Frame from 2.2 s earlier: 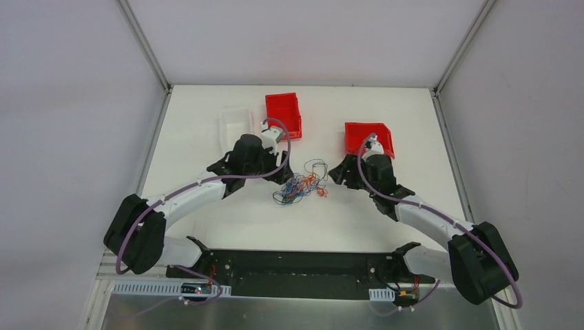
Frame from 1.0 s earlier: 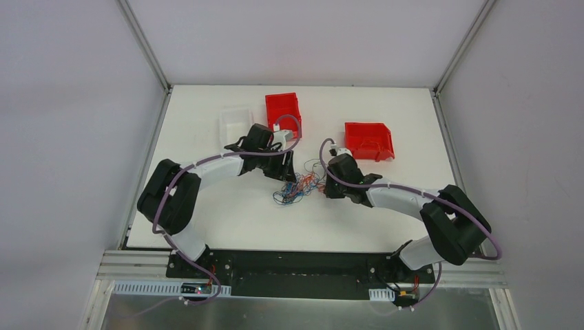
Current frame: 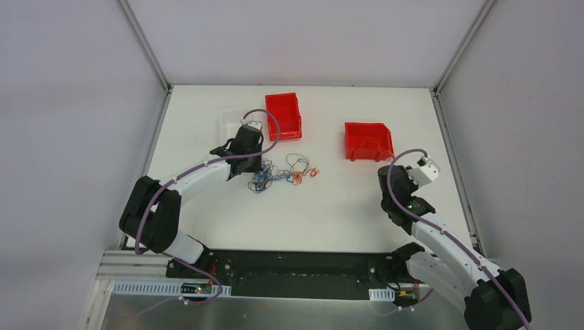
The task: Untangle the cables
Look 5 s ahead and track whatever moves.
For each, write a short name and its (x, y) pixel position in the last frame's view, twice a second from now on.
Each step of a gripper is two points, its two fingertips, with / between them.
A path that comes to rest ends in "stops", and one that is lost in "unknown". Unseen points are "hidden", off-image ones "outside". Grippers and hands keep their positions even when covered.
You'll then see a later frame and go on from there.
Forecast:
orange cable: (302, 176) (302, 176) (300, 176) (300, 176) (333, 173) (357, 175) (350, 172) (329, 161) (317, 158) (304, 155) (325, 150)
blue cable: (267, 176) (269, 180) (269, 180) (269, 180) (279, 174) (296, 179) (302, 180) stops
black cable: (278, 173) (280, 175) (280, 175) (280, 175) (293, 172) (312, 178) (314, 181) (311, 183) (309, 184) (306, 185) (303, 186)
orange cable: (266, 178) (268, 180) (268, 181) (268, 181) (278, 176) (297, 184) (300, 185) (300, 185) (299, 185) (298, 184) (295, 180)
robot's left gripper: (258, 166)/(259, 166) (264, 170)/(264, 170) (265, 171)/(265, 171) (265, 171)/(265, 171) (260, 169)/(260, 169) (252, 169)/(253, 169) (268, 167)/(283, 171) (278, 164)/(293, 174) (282, 162)/(295, 175) (292, 170)/(295, 174) (290, 169)/(290, 169)
robot's right gripper: (396, 176)/(396, 176) (335, 178)/(349, 182) (312, 165)/(328, 170) (317, 169)/(319, 169) (381, 170)/(381, 170) (404, 169)/(404, 169) (379, 162)/(379, 162) (335, 134)/(335, 134) (309, 122)/(309, 122) (298, 129)/(298, 129) (357, 127)/(357, 127)

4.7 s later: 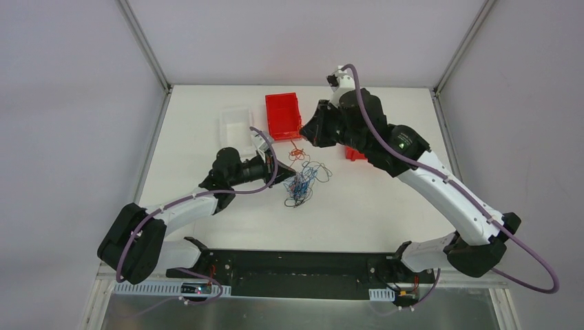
orange cable: (297, 154) (349, 149) (382, 152) (377, 163) (374, 158) (371, 152) (368, 144) (367, 128) (369, 143) stops
blue cable: (301, 182) (303, 179) (301, 174) (291, 173) stops
black cable: (305, 185) (308, 183) (313, 176) (302, 175) stops
orange cable: (297, 184) (286, 174) (268, 168) (269, 173) (270, 172) (272, 171) (274, 170) stops
robot's left gripper: (296, 171)/(296, 171) (281, 165)/(282, 165) (238, 161)/(238, 161) (251, 165)/(252, 165) (260, 166)/(260, 166) (261, 164)/(262, 164) (261, 164)/(262, 164) (261, 163)/(261, 163) (261, 163)/(261, 163) (271, 163)/(271, 164) (269, 163)/(270, 163)
robot's right gripper: (302, 130)/(302, 130) (392, 133)/(392, 133) (420, 159)/(420, 159) (405, 138)/(405, 138) (394, 119)/(394, 119) (377, 135)/(377, 135) (381, 117)/(381, 117) (390, 101)/(390, 101) (373, 127)/(385, 139) (341, 143)/(355, 150) (299, 178)/(311, 177)

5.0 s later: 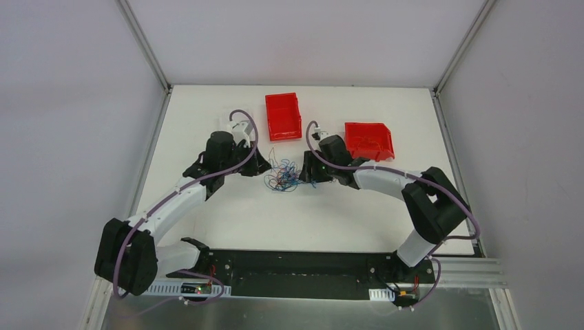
blue cable: (288, 175) (293, 178) (289, 182) (278, 183) (276, 182) (275, 183) (275, 183) (275, 184) (284, 180) (278, 180) (266, 181)
black cable: (300, 176) (300, 176) (294, 176) (285, 175) (284, 174) (284, 175) (284, 175) (287, 174) (309, 168) (310, 171) (302, 178)
orange cable: (278, 170) (285, 173) (281, 175) (270, 176) (268, 176) (266, 177) (266, 177) (267, 178) (271, 176) (266, 171) (256, 167)
robot's left gripper: (268, 165)/(271, 165) (277, 174)/(295, 175) (276, 188)/(277, 188) (262, 185)/(262, 185) (263, 188)/(264, 188) (263, 188)/(263, 188) (263, 188)/(264, 188) (263, 189)/(263, 189) (260, 193)/(260, 193) (240, 188)/(240, 188) (246, 181)/(246, 181)
robot's right gripper: (301, 177)/(311, 176) (310, 169)/(310, 169) (341, 158)/(341, 158) (367, 157)/(367, 157) (337, 159)/(354, 164) (302, 158)/(326, 163) (297, 162)/(315, 162) (325, 158)/(325, 158) (394, 104)/(394, 104) (430, 124)/(430, 124) (363, 157)/(366, 158)

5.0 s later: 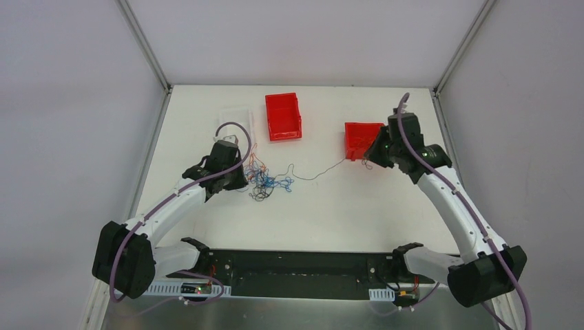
blue cable: (266, 181) (266, 181) (266, 182) (268, 183) (274, 184) (274, 184) (274, 186) (268, 180) (258, 175) (242, 176) (219, 183)
black cable: (302, 178) (305, 185) (305, 185) (306, 185) (308, 185) (308, 185) (308, 185) (311, 179) (315, 178) (307, 184) (271, 194)
orange cable: (256, 167) (256, 167) (257, 168) (260, 170) (265, 171) (267, 173) (269, 176) (263, 166) (248, 161) (235, 165) hidden
robot's left gripper: (246, 181)/(246, 181) (246, 182)/(247, 182) (239, 182)/(254, 180) (227, 184)/(251, 175) (240, 185)/(264, 177) (245, 179)/(268, 170) (257, 180)/(279, 173) (253, 174)/(253, 173) (240, 166)/(241, 165) (209, 173)/(209, 172) (204, 179)/(205, 178)
robot's right gripper: (365, 155)/(367, 155) (315, 165)/(335, 167) (291, 172)/(305, 172) (300, 186)/(300, 186) (304, 179)/(304, 179) (301, 181)/(301, 181) (301, 180)/(301, 180) (328, 172)/(328, 172) (365, 166)/(365, 166) (399, 174)/(399, 174) (388, 171)/(390, 175)

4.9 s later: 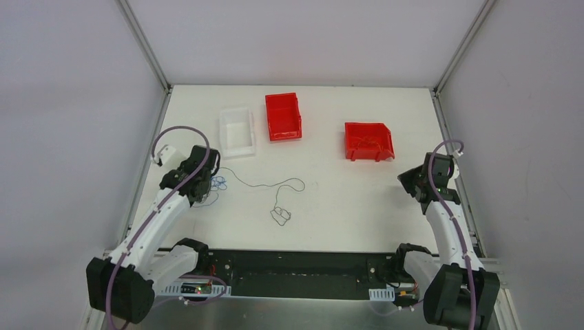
blue cable: (214, 185) (242, 173) (257, 172) (272, 171) (283, 183) (295, 180) (296, 183) (297, 181) (293, 175) stops
black cable: (268, 194) (282, 192) (289, 193) (295, 194) (302, 196) (313, 197) (314, 198) (317, 195) (328, 193) (340, 198) (337, 196)
orange cable: hidden (236, 166) (253, 164) (269, 163) (280, 175) (294, 173) (296, 177) (300, 174) (311, 166) (334, 163) (333, 165)
robot's left gripper: (194, 181)/(195, 181) (230, 166)/(231, 165) (267, 157)/(268, 157) (269, 159)/(270, 159) (263, 160)/(279, 161) (271, 174)/(284, 174) (283, 173)/(292, 173) (293, 181)/(294, 181) (258, 172)/(258, 172) (221, 174)/(221, 174) (208, 173)/(212, 169)
robot's right gripper: (400, 176)/(400, 176) (338, 166)/(351, 174) (333, 165)/(349, 172) (297, 177)/(309, 176) (294, 175)/(294, 175) (296, 166)/(296, 166) (297, 168)/(297, 168) (301, 164)/(301, 164) (364, 164)/(364, 164) (384, 172)/(384, 172) (380, 168)/(380, 168)

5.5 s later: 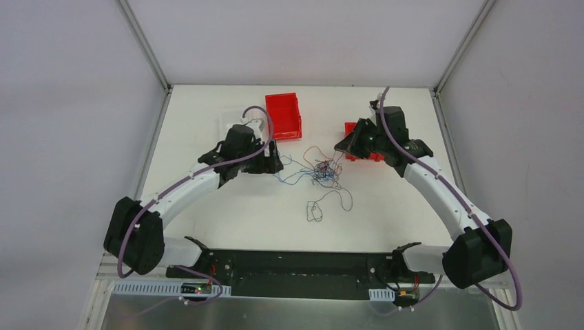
black cable: (328, 191) (328, 191) (328, 191) (328, 192) (328, 192) (331, 194) (339, 198) stops
orange cable: (323, 162) (325, 163) (327, 163) (328, 163) (328, 165) (328, 164) (328, 163) (334, 167) stops
robot's left gripper: (263, 165)/(283, 166) (300, 160)/(314, 165) (315, 159)/(326, 164) (310, 159)/(320, 163) (315, 157)/(328, 162) (328, 165)/(328, 165) (288, 149)/(289, 149) (323, 160)/(335, 172) (330, 156)/(337, 169) (336, 158)/(341, 167) (338, 167)/(338, 167)
robot's right gripper: (336, 147)/(336, 147) (333, 148)/(333, 148) (331, 147)/(331, 147) (332, 151)/(332, 151) (332, 151)/(332, 151) (334, 151)/(334, 151) (376, 167)/(376, 167) (364, 169)/(364, 169) (361, 167)/(361, 167) stops

